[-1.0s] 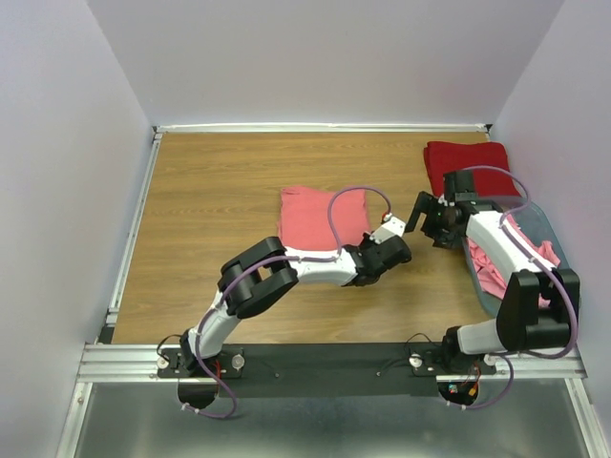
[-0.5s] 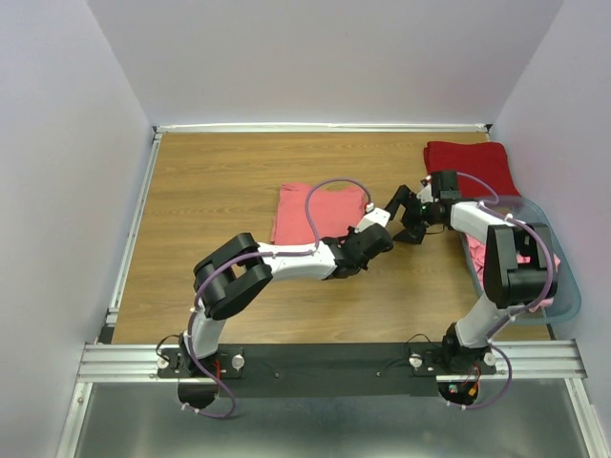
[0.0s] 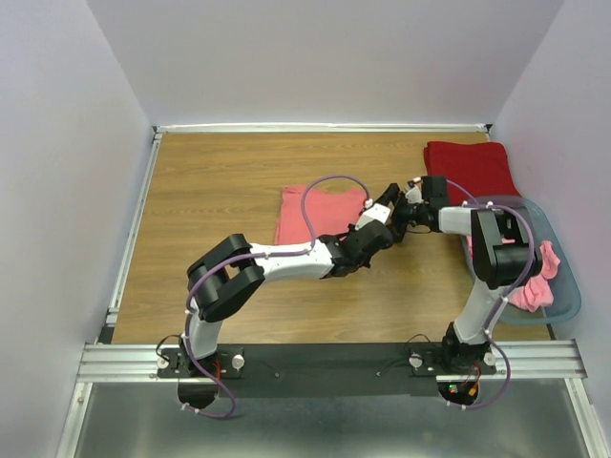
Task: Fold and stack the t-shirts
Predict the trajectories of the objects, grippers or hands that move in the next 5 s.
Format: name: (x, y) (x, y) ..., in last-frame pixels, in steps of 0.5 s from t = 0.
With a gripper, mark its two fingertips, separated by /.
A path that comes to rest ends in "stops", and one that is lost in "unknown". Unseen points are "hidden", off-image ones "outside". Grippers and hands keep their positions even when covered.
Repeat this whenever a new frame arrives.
folded salmon-pink t-shirt: (321, 218) (326, 219) (346, 204) (380, 185) (416, 177) (439, 173) (448, 170) (451, 170) (455, 171) (463, 171) (473, 172)
robot's left gripper: (362, 250)/(362, 250) (368, 247)/(368, 247) (327, 219)/(357, 223) (227, 204)/(256, 197) (227, 211)/(255, 205) (228, 211)/(257, 205) (229, 212)/(258, 207) (230, 213)/(258, 207) (228, 216)/(257, 211) stops
robot's right gripper: (360, 215)/(372, 233) (349, 225)/(352, 229) (366, 209)/(366, 209) (401, 164)/(401, 164) (437, 160)/(437, 160) (453, 146)/(453, 146) (467, 143)/(467, 143) (474, 152)/(474, 152) (480, 161)/(480, 161) (490, 162)/(492, 161) (492, 159)/(519, 154)

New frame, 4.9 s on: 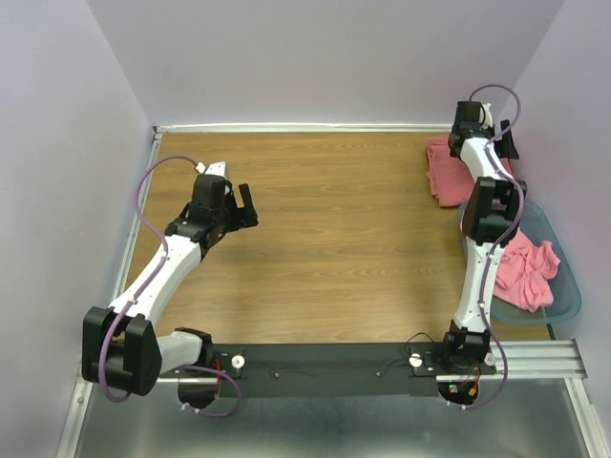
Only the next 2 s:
robot's left gripper: (226, 220)/(255, 214) (200, 201)/(233, 193) (141, 223)/(174, 205) (125, 241)/(153, 223) (125, 241)/(153, 223)
robot's right gripper: (490, 163)/(516, 157) (508, 135)/(544, 142) (525, 178)/(565, 199) (523, 208)/(566, 225) (519, 212)/(562, 227)

